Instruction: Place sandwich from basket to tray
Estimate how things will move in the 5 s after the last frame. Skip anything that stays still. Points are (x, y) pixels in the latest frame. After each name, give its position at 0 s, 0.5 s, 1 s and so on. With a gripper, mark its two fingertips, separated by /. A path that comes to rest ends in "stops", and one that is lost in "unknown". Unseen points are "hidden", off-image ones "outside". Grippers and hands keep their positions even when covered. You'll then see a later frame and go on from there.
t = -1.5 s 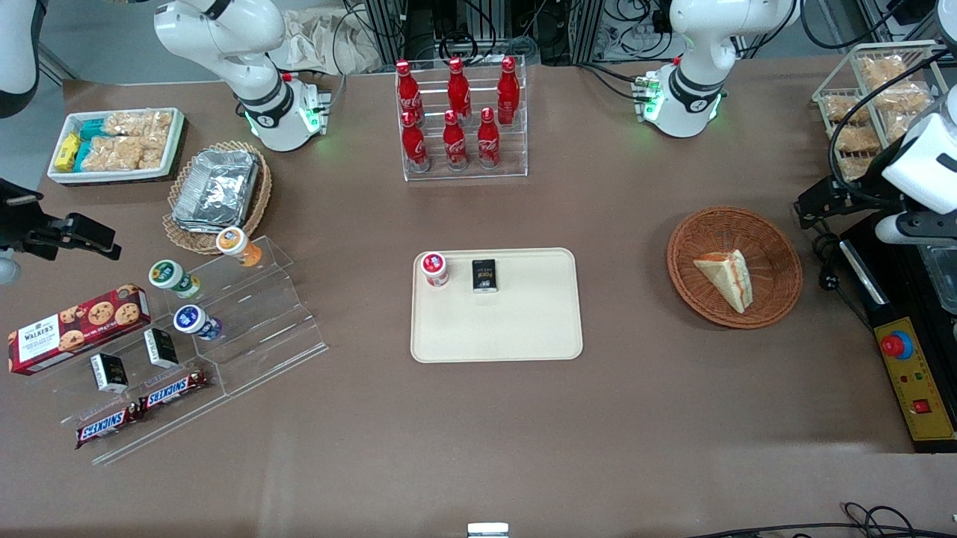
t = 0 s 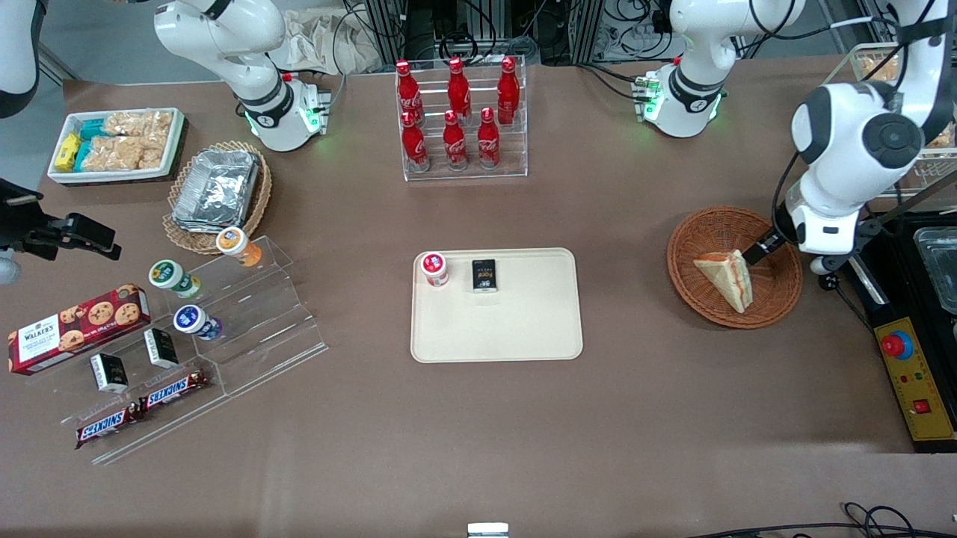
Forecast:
wrapped triangular sandwich: (728, 278) (728, 278) (728, 278) (728, 278) (748, 274) (701, 276) (616, 281) (563, 303) (562, 314) stops
gripper: (750, 260)/(781, 234) (730, 274)/(757, 247) (717, 274)/(739, 254) (718, 269)/(729, 261) (739, 261)/(748, 256) (702, 252)/(713, 249) (600, 253)/(610, 252) (555, 284)/(565, 284) (556, 298)/(567, 297) (541, 303)/(579, 299) (552, 311)/(594, 298)

